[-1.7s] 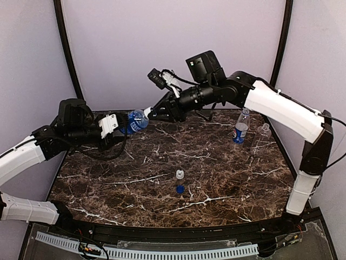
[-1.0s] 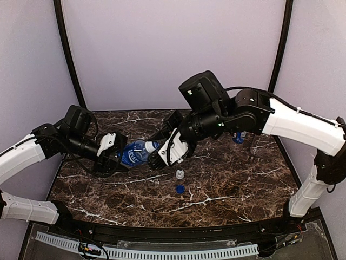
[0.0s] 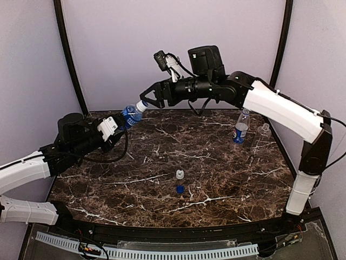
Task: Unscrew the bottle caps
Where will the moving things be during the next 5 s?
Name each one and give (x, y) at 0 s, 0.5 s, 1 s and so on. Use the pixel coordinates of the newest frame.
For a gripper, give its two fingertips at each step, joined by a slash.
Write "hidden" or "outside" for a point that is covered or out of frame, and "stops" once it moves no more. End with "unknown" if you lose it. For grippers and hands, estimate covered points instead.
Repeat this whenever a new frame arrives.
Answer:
clear bottle with blue label: (126, 120) (128, 120) (131, 135) (131, 162) (131, 157) (131, 133) (131, 125) (131, 137) (131, 166) stops
white cap with blue top: (142, 106) (143, 107) (147, 121) hidden hidden (145, 112) (145, 112) (147, 125) (152, 161) (151, 164) (158, 156)
robot's left gripper: (120, 121)/(126, 131) (120, 121)/(126, 131) (123, 125)/(129, 136) (132, 163)/(132, 174) (133, 159)/(133, 170) (128, 130)/(132, 140) (125, 124)/(130, 134) (131, 143)/(133, 152) (132, 172)/(130, 182) stops
robot's right gripper: (141, 97)/(154, 91) (140, 105)/(147, 104) (141, 112)/(145, 109) (152, 155)/(148, 146) (154, 157)/(141, 127) (147, 114)/(157, 93) (142, 112)/(148, 108) (147, 134)/(149, 128) (155, 168)/(150, 161) (155, 165)/(149, 160) (153, 164)/(148, 159)

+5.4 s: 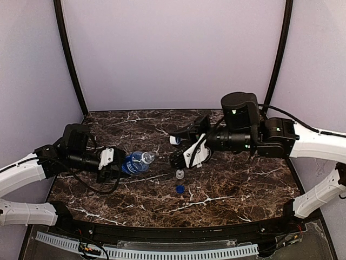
clear bottle with blue label: (130, 165) (132, 147) (132, 145) (131, 144) (128, 140) (128, 139) (128, 139) (160, 132) (203, 134) (214, 137) (213, 138)
white cap with blue top: (175, 140) hidden hidden (191, 183) stops
robot's left gripper: (130, 166)/(130, 175) (132, 151)/(133, 160) (132, 149)/(134, 158) (132, 149)/(134, 158) (132, 143)/(133, 152) (133, 143)/(134, 152) (133, 143)/(134, 151) (126, 133)/(134, 159) (91, 139)/(109, 150) (80, 140)/(100, 148) (80, 140)/(99, 148)
robot's right gripper: (172, 144)/(170, 136) (209, 137)/(213, 134) (200, 177)/(204, 174) (184, 186)/(200, 175) (169, 136)/(176, 113) (135, 128)/(135, 110) (131, 125)/(130, 116) (144, 120)/(147, 114) (210, 119)/(216, 117) (211, 122)/(216, 121) (205, 123)/(224, 118)

